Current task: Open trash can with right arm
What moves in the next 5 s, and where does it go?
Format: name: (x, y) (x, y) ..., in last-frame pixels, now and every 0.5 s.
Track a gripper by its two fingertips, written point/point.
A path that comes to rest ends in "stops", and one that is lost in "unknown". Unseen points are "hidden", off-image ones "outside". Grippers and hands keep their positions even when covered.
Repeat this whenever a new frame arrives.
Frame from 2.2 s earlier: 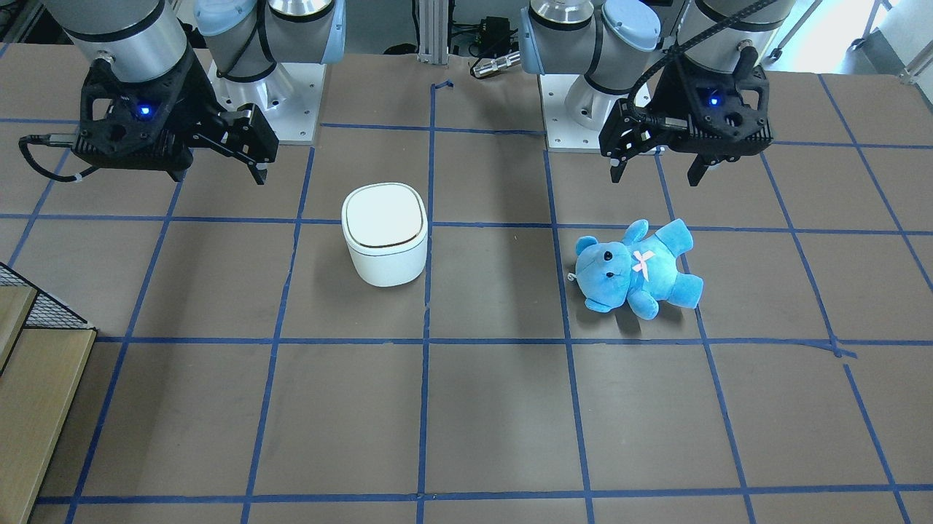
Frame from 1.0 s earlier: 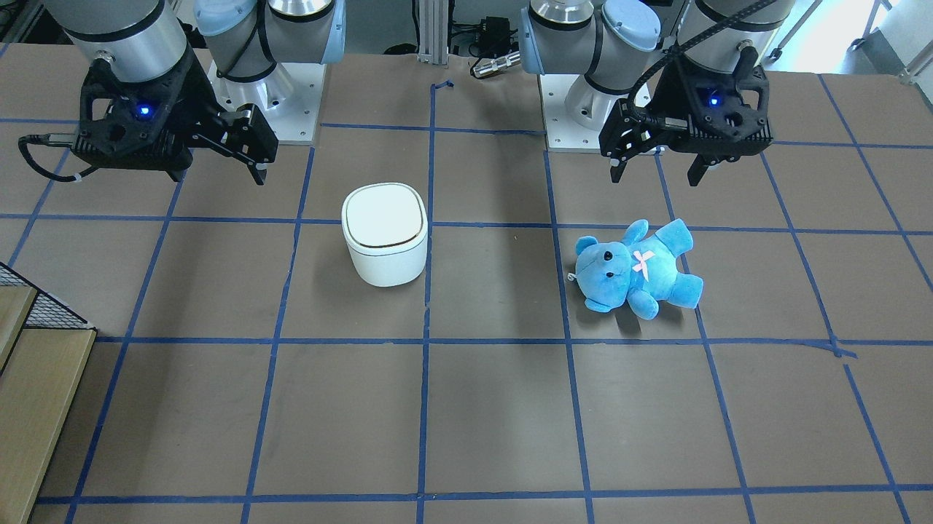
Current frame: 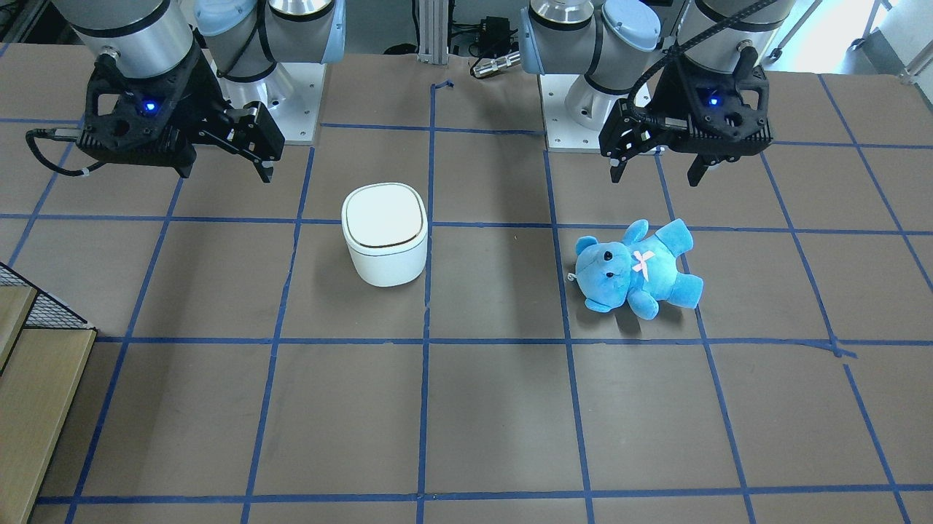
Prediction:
robot's right gripper: (264, 178)/(189, 172) (315, 170)/(242, 162) (364, 168)/(317, 162) (379, 172)/(377, 171) (384, 198)/(384, 198) (382, 202)/(382, 202) (379, 201)/(379, 201) (374, 203)/(373, 203) (373, 204)/(373, 204) (371, 207)/(371, 207) (369, 216)/(368, 216)

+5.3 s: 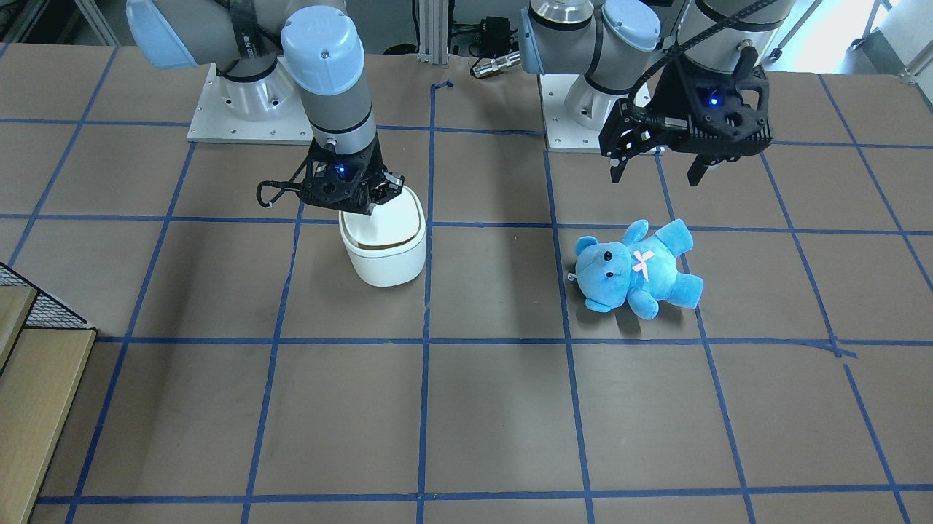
robot's right gripper: (365, 214)/(365, 214) (363, 200)/(363, 200) (372, 186)/(346, 180) (382, 176)/(316, 166) (327, 188)/(256, 189) (283, 194)/(209, 199) (259, 193)/(185, 200) (254, 186)/(179, 192) (245, 171)/(166, 175) (247, 180)/(169, 183) (248, 181)/(170, 184)

